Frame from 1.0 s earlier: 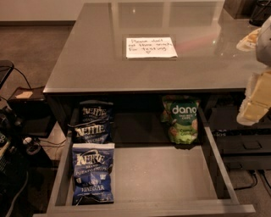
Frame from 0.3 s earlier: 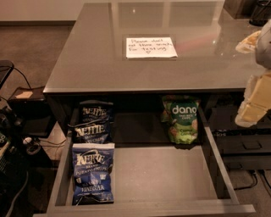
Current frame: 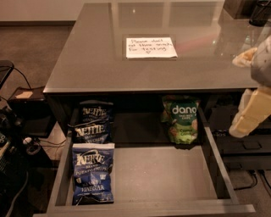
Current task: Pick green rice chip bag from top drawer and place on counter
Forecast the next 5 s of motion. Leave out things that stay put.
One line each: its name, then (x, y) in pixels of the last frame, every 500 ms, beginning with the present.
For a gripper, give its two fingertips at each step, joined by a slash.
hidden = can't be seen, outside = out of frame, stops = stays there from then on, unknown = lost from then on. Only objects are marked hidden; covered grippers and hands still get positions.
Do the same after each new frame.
robot gripper: (233, 133)/(234, 62) (217, 144)/(225, 81) (203, 149)/(220, 95) (194, 151)/(217, 105) (194, 152)/(217, 106) (188, 156)/(213, 113) (179, 154)/(207, 114) (171, 149)/(202, 113) (167, 145)/(199, 111) (166, 140)/(198, 110) (164, 136)/(197, 108)

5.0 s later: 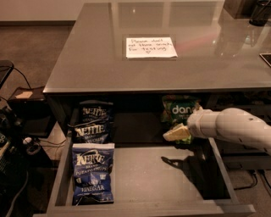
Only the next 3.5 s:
green rice chip bag: (182, 119) (182, 119) (182, 119) (181, 120) (180, 121) (178, 124) (176, 125) (175, 126)
robot gripper: (164, 136)/(197, 108) (163, 134)/(196, 105) (164, 132)/(196, 104) (164, 132)/(194, 106) (166, 131)/(192, 109) (169, 131)/(188, 114) (169, 132)/(187, 116) (169, 133)/(186, 116)

